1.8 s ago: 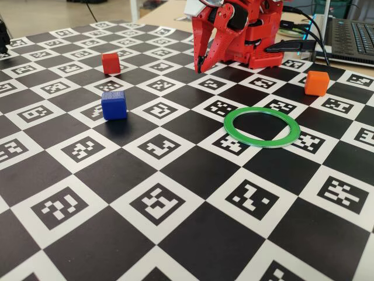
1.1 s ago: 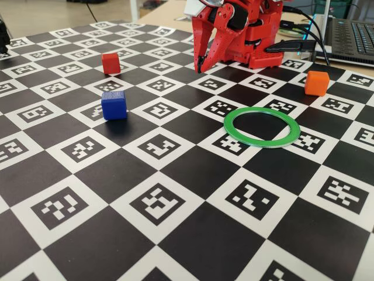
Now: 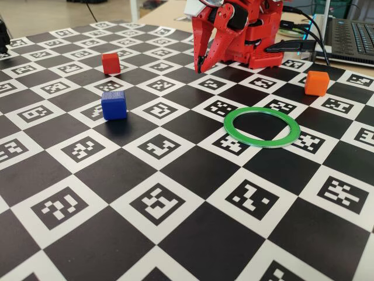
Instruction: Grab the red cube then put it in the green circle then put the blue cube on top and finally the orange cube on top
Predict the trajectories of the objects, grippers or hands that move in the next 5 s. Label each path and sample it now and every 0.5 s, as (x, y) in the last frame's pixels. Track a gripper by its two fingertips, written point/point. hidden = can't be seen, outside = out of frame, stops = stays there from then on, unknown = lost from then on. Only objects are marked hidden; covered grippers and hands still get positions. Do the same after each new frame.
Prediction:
red robot gripper: (202, 72)/(198, 73) (202, 72)/(198, 73) (203, 74)/(199, 74) (177, 11)/(175, 12) outside outside (84, 44)/(125, 42) (86, 65)/(126, 60) (82, 67)/(124, 63) (79, 68)/(124, 65) (75, 66)/(123, 66)

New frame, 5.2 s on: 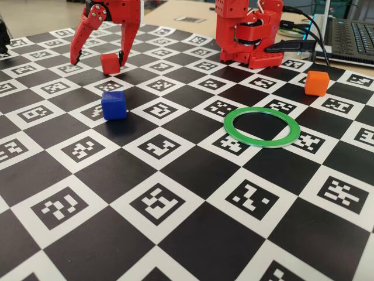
red cube: (110, 64) (110, 64) (111, 62) (112, 59) hidden hidden (249, 55) (262, 99) (261, 106) (265, 114) (266, 114)
red robot gripper: (74, 64)/(122, 66) (79, 65)/(122, 66) (93, 66)/(123, 64) (100, 64)/(124, 61) outside outside (233, 66)/(257, 51) (250, 111)/(271, 94) (249, 118)/(269, 101) (254, 125)/(273, 108) (256, 126)/(274, 108)

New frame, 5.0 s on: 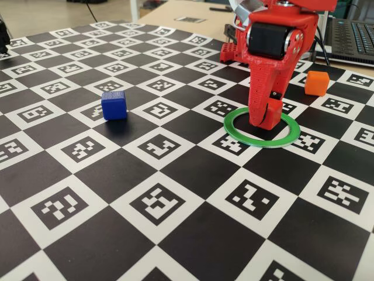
red robot gripper: (256, 126)/(274, 108) (255, 129)/(272, 111) (255, 129)/(272, 112) (250, 132)/(271, 110) (221, 103)/(252, 84) (163, 51)/(206, 44) (99, 81)/(152, 70) (79, 109)/(133, 94) (79, 119)/(132, 104) (77, 117)/(133, 105) (78, 115)/(139, 108)

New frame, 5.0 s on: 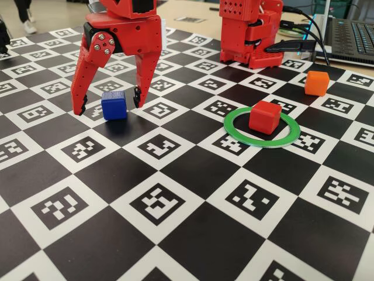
blue cube: (114, 105) (114, 105) (114, 105) (117, 105) (141, 41) (212, 26) (243, 44) (260, 67) (277, 89) (277, 94) (274, 95)
red robot gripper: (78, 115)/(139, 108) (71, 109)/(133, 108) (78, 110)/(131, 109) (100, 112)/(133, 108) (123, 49)/(156, 44) (198, 37)/(223, 25) (230, 56)/(252, 41) (248, 79)/(268, 63) (266, 102)/(284, 85) (265, 109)/(284, 89) (259, 112)/(281, 90)

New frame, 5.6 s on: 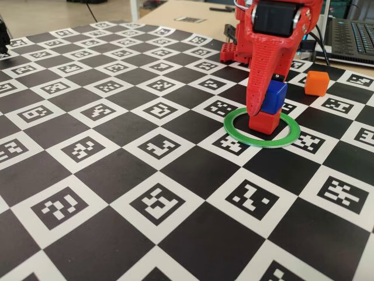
red robot gripper: (252, 115)/(277, 91) (256, 96)/(281, 74) (274, 67)/(293, 53) (309, 69)/(317, 51) (325, 71)/(329, 52) (332, 83)/(335, 63) (323, 95)/(327, 76) (315, 100)/(320, 81) (314, 100)/(319, 82) (315, 100)/(320, 81) (316, 98)/(321, 81)

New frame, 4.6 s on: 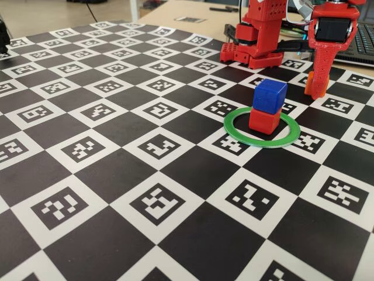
orange cube: (317, 84) (318, 83) (324, 59) (298, 26) (289, 19) (283, 31) (273, 47) (270, 57) (278, 60) (279, 62) (276, 68)
red robot gripper: (315, 100)/(320, 81) (317, 97)/(321, 81) (323, 73)/(325, 57) (293, 42)/(302, 25) (282, 36)/(294, 17) (276, 48)/(289, 29) (264, 64)/(279, 44) (260, 75)/(276, 54) (267, 78)/(284, 57) (268, 80)/(285, 59) (265, 86)/(282, 64)

